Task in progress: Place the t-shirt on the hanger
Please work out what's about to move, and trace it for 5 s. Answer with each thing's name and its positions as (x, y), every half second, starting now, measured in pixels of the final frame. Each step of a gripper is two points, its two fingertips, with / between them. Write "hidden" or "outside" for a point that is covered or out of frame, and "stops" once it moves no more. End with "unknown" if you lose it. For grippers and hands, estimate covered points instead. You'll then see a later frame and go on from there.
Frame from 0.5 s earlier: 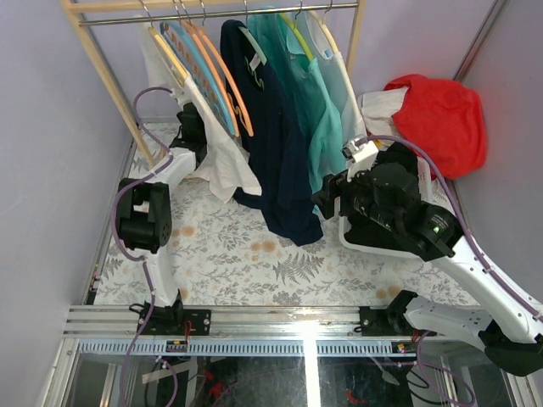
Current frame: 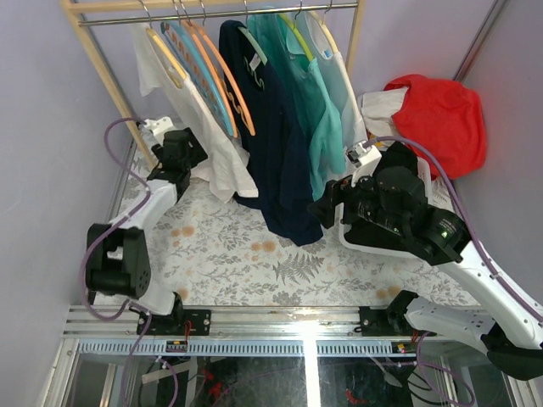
robot's left gripper: (179, 159)/(196, 148) (180, 171)/(205, 160) (178, 168)/(207, 162) (197, 180)/(221, 181) (198, 198)/(222, 198) (197, 217)/(220, 214) stops
robot's right gripper: (308, 205)/(331, 193) (305, 216)/(331, 211) (320, 228)/(345, 227) (315, 233)/(344, 232) (321, 238)/(349, 237) (336, 232)/(363, 231) (337, 231)/(365, 230) (338, 233)/(364, 233) (338, 235)/(365, 235) (338, 235)/(363, 236) (333, 241)/(359, 242)

